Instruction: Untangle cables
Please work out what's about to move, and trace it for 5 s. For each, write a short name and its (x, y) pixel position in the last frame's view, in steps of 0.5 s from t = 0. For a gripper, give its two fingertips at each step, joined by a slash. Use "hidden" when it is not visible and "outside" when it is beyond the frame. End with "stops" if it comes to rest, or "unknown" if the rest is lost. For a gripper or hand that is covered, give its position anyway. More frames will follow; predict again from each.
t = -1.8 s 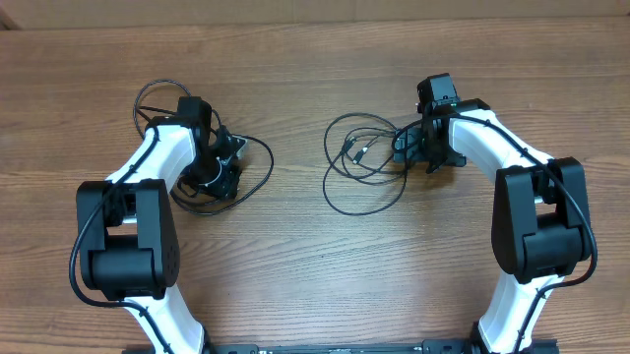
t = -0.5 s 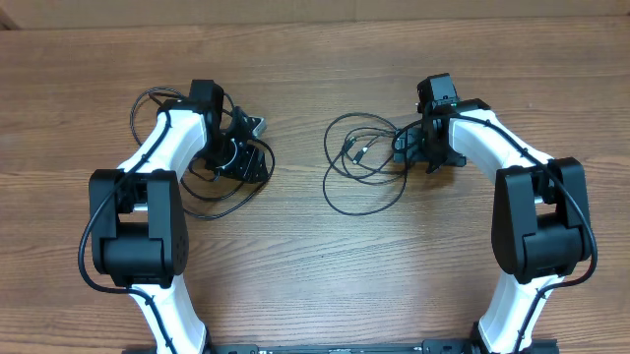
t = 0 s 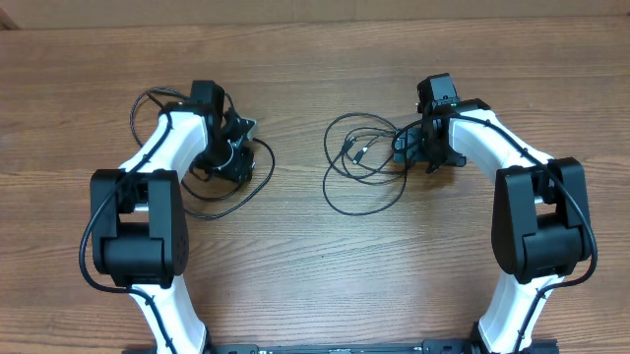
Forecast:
long black cable: (197, 157) (197, 157) (197, 157) (197, 157) (197, 157) (197, 157) (197, 157) (193, 158) (174, 163) (156, 167) (115, 181)
robot's left gripper: (236, 174)/(250, 178) (251, 171)/(251, 171) (266, 150)/(267, 150) (257, 163)/(279, 164) (248, 174)/(283, 176) (251, 169)/(279, 172) (259, 179)/(278, 183) (260, 182)/(267, 183) (260, 183)/(261, 183) (204, 167)/(205, 167) (114, 112)/(115, 112)

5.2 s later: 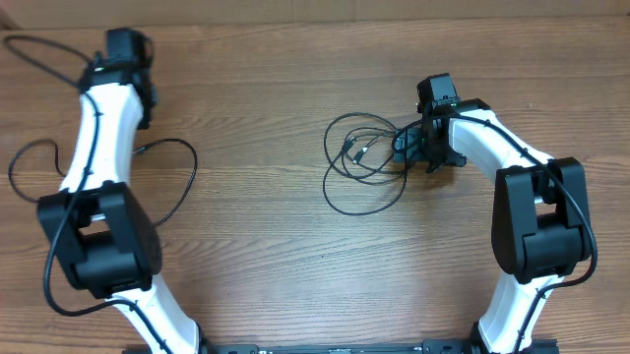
long black cable: (98, 187) (84, 192) (84, 192) (84, 192) (87, 192) (85, 191) (76, 188) (68, 185) stops
robot's left gripper: (101, 130)/(101, 130) (75, 155)/(75, 155) (69, 166)/(102, 145) (131, 153)/(132, 153) (171, 172)/(190, 164) (191, 172)/(193, 171) (144, 138)/(144, 138) (112, 131)/(116, 130) (112, 174)/(121, 169) (160, 187)/(160, 187) (152, 180)/(152, 180)

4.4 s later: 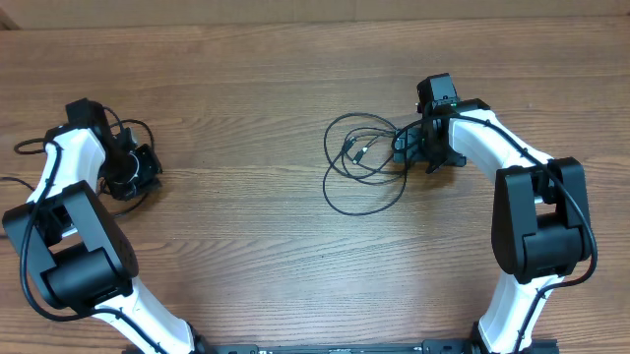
black USB cable: (363, 169) (363, 169) (363, 169) (363, 169) (363, 169) (363, 169) (363, 169) (363, 169) (346, 174) (318, 179) (291, 181)
thin black cable: (372, 154) (372, 154) (372, 154) (372, 154) (372, 154) (372, 154) (372, 154) (372, 154) (355, 159) (329, 166) (308, 174)
robot's left gripper: (161, 184)/(162, 184) (156, 189)/(156, 188) (143, 161)/(143, 161) (157, 153)/(157, 153) (201, 137)/(205, 135) (293, 165)/(295, 164) (331, 156)/(332, 156) (330, 150)/(330, 150) (306, 141)/(306, 141) (278, 137)/(279, 137) (256, 136)/(258, 136)
robot's right gripper: (399, 155)/(441, 158) (399, 155)/(441, 158) (399, 155)/(441, 158) (399, 155)/(441, 158) (399, 155)/(441, 158) (399, 155)/(441, 157) (395, 138)/(436, 140) (384, 140)/(424, 143) (359, 138)/(392, 144) (321, 170)/(354, 177) (279, 208)/(316, 209)

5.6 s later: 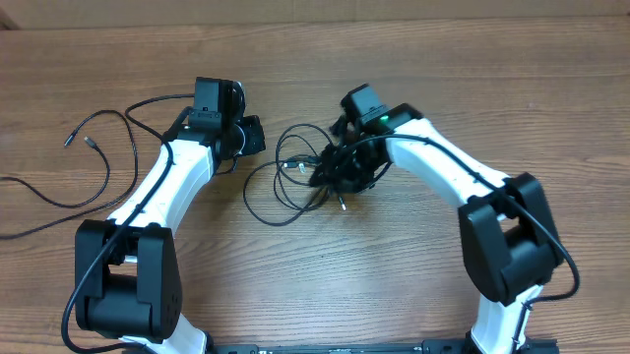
thin black cable: (307, 176) (307, 176) (307, 176) (306, 179) (304, 183) (302, 185) (303, 184) (303, 184) (303, 184) (300, 188) (300, 189)
robot's left gripper: (253, 137)/(258, 136) (253, 137)/(258, 136) (243, 138)/(249, 137) (242, 138)/(249, 136) (242, 139)/(249, 136) (241, 140)/(253, 136) (242, 140)/(256, 135) (242, 140)/(256, 135) (242, 140)/(256, 135) (242, 140)/(256, 135) (247, 137)/(265, 132)
robot's right gripper: (317, 184)/(326, 186) (296, 189)/(302, 190) (284, 200)/(302, 199) (283, 207)/(298, 206) (282, 216)/(289, 216) (281, 200)/(281, 200) (301, 172)/(301, 172) (271, 213)/(296, 212) (267, 213)/(289, 210) (276, 219)/(277, 219) (282, 202)/(282, 202)

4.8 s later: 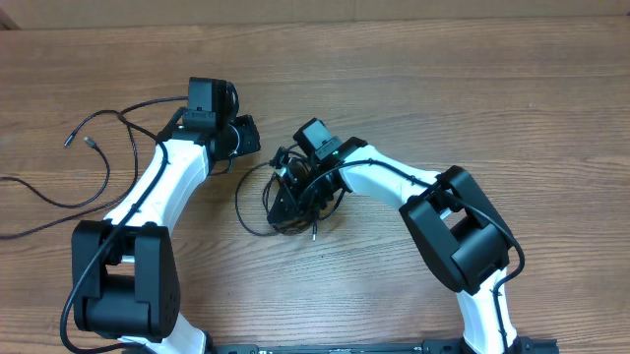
black USB cable: (281, 192) (282, 188) (286, 179) (290, 168) (292, 162) (293, 156) (293, 147) (293, 138) (292, 162) (292, 171) (293, 173)
thin black cable: (297, 191) (305, 187) (311, 175) (316, 163) (316, 155) (315, 147) (313, 139) (311, 130) (316, 164) (319, 174) (319, 176)
robot's left gripper: (243, 139)/(258, 134) (258, 132)/(272, 131) (272, 132)/(287, 134) (273, 135)/(286, 138) (258, 139)/(275, 141) (260, 148)/(282, 151) (258, 151)/(282, 148) (228, 159)/(255, 152) (220, 160)/(256, 146) (260, 142)/(285, 138) (255, 145)/(284, 140)
robot's right gripper: (272, 219)/(272, 219) (307, 173)/(307, 173) (311, 147)/(311, 147) (315, 123)/(315, 123) (318, 124)/(318, 124) (311, 115)/(311, 115) (302, 106)/(302, 106) (307, 90)/(307, 90) (315, 124)/(315, 124) (326, 148)/(326, 148) (326, 144)/(326, 144)

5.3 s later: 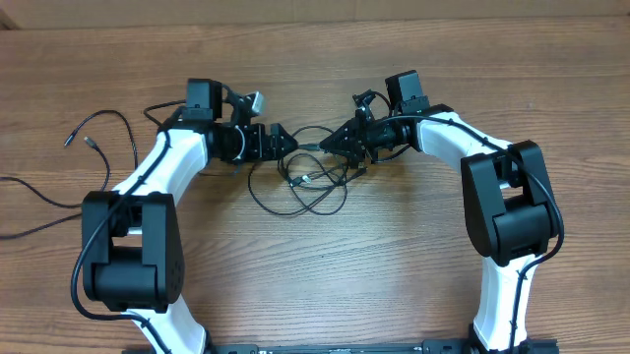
black USB cable: (293, 173) (293, 175) (293, 175) (293, 175) (294, 175) (299, 164) (307, 145) (306, 138) (300, 139) (297, 148) (314, 169)
thin black cable: (319, 177) (318, 178) (317, 178) (316, 179) (319, 178) (325, 167) (327, 147) (323, 136) (329, 133) (342, 137) (365, 155)
robot's left gripper: (268, 150)/(297, 145) (276, 158)/(306, 148) (266, 157)/(291, 144) (264, 157)/(289, 144) (261, 157)/(288, 143) (269, 146)/(286, 137) (282, 145)/(296, 140) (286, 150)/(300, 146) (262, 158)/(284, 152) (243, 159)/(264, 150) (234, 160)/(259, 147)
robot's right gripper: (323, 148)/(323, 148) (312, 165)/(312, 165) (312, 167)/(312, 167) (297, 189)/(301, 190) (313, 179)/(313, 179) (316, 144)/(316, 144) (305, 115)/(305, 115) (303, 105)/(303, 105) (338, 91)/(338, 91) (379, 129)/(379, 129) (425, 163)/(425, 163)

